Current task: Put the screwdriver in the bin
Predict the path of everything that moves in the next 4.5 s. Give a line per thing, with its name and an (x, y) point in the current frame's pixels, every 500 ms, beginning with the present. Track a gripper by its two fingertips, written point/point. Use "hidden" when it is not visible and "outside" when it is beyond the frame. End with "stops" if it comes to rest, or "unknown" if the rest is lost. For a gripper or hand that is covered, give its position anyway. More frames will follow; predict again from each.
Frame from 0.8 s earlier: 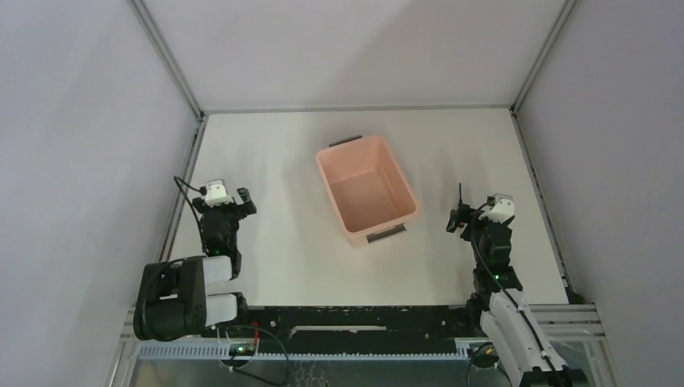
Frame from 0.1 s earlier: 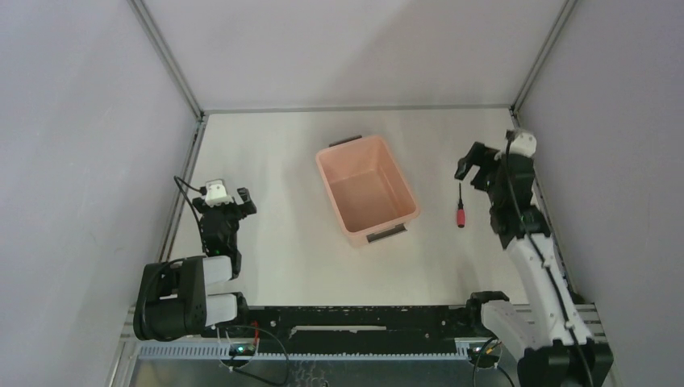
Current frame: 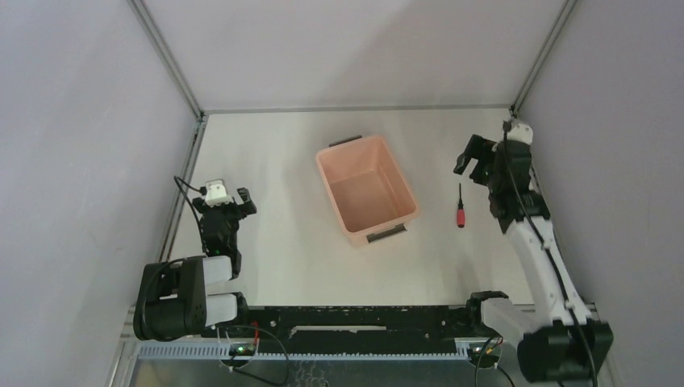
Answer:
red-handled screwdriver: (461, 207) (459, 207) (457, 206) (455, 191) (444, 169) (376, 175) (371, 195) (371, 204) stops
right gripper: (457, 172)/(474, 179) (456, 188)/(468, 192) (454, 203)/(462, 205) (451, 195)/(459, 196) (440, 177)/(449, 177) (374, 184)/(384, 183) (367, 200)/(377, 199) (359, 204)/(383, 205) (383, 181)/(407, 184) (455, 184)/(474, 190)

